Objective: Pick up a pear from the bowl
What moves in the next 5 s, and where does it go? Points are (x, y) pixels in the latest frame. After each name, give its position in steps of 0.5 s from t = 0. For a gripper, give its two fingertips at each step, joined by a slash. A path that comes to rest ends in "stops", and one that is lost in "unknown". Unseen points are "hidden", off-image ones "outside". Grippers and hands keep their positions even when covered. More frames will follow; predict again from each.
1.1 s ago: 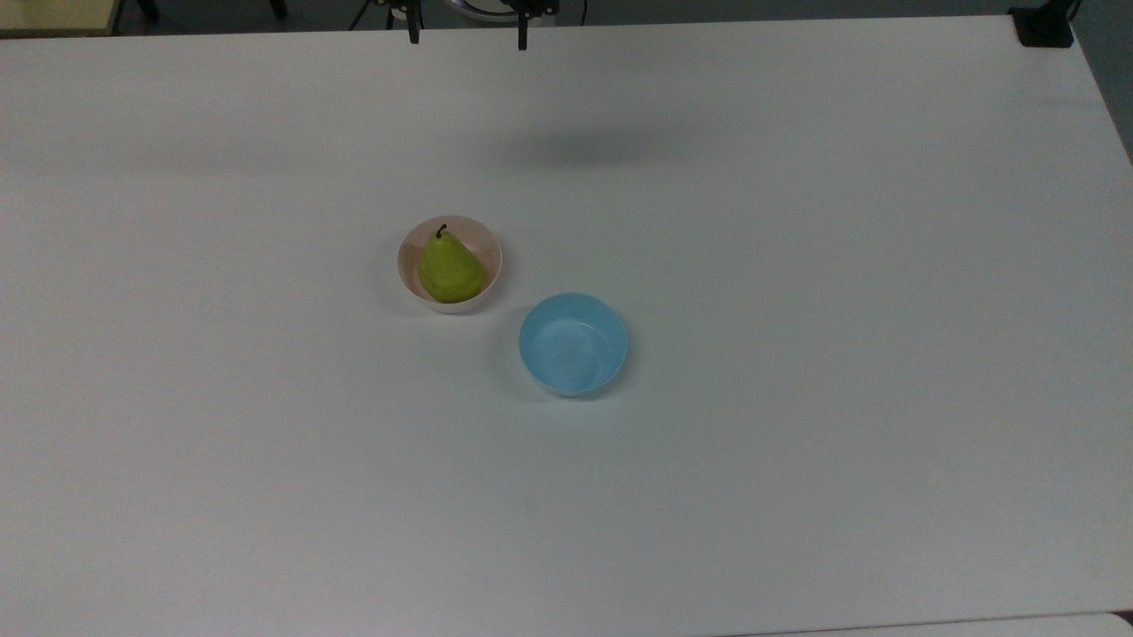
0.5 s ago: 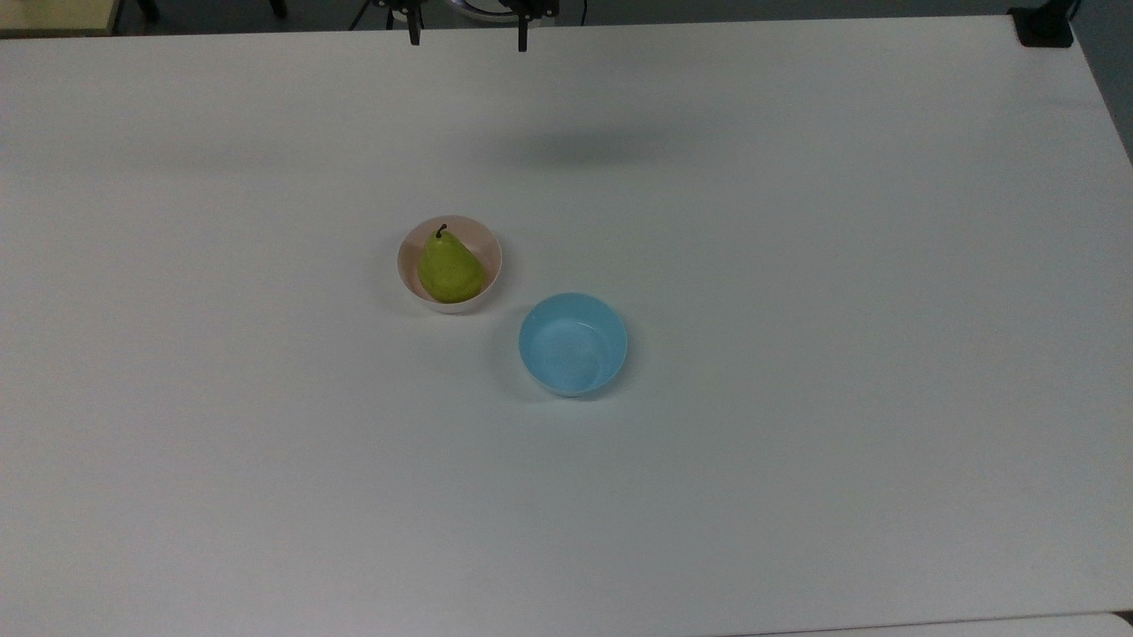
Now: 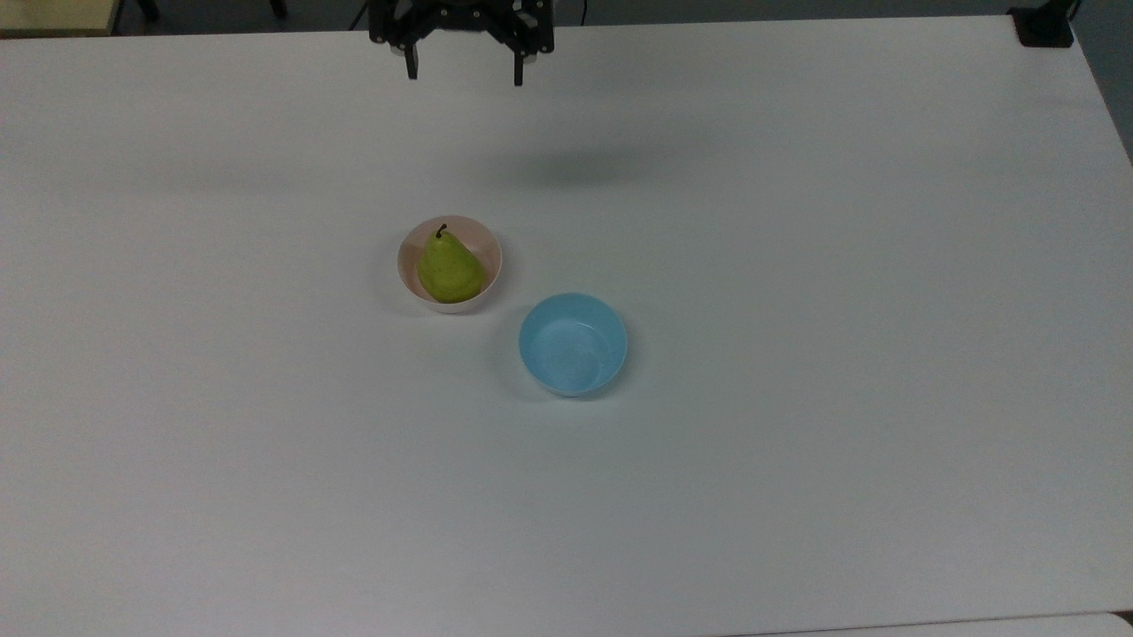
green pear: (450, 267) (450, 267) (450, 267) (450, 267) (449, 264) (447, 252) (428, 193) (315, 181) (255, 221) (244, 256) (248, 269)
gripper: (421, 74)/(517, 80) (400, 169)/(489, 168) (402, 241)/(483, 239) (410, 271)/(481, 269) (421, 280)/(477, 278) (420, 261)/(478, 258) (404, 197)/(468, 196) (284, 181)/(351, 183) (221, 232)/(284, 236) (218, 265)/(277, 268) (204, 271)/(282, 274)

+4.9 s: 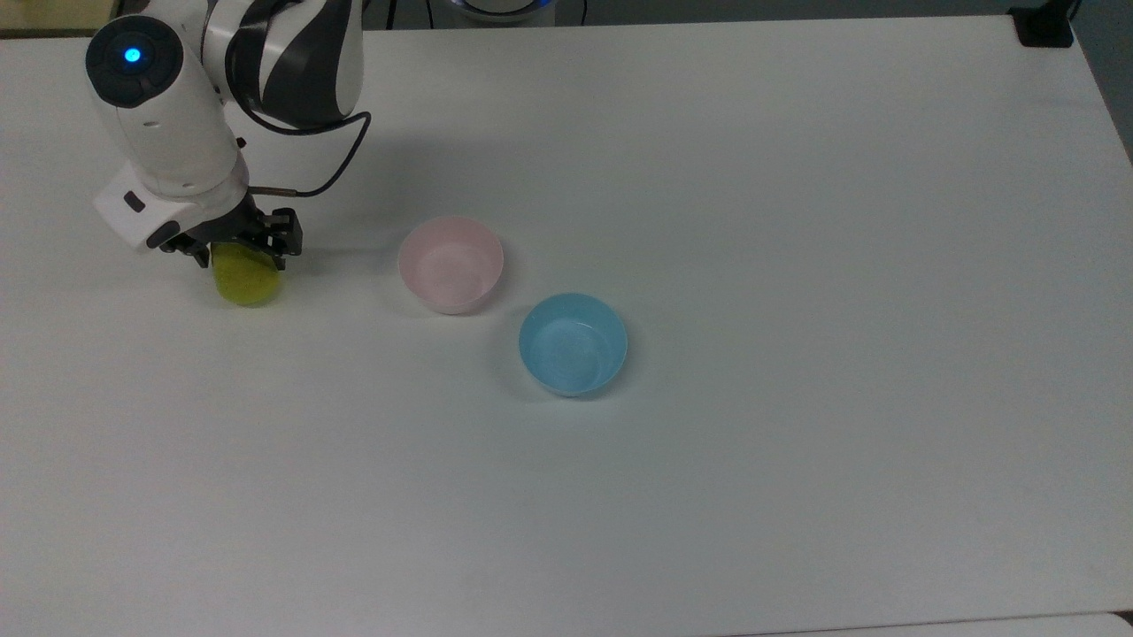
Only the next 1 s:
gripper: (215, 273)/(280, 275) (229, 256)/(315, 262) (383, 182)/(475, 192)

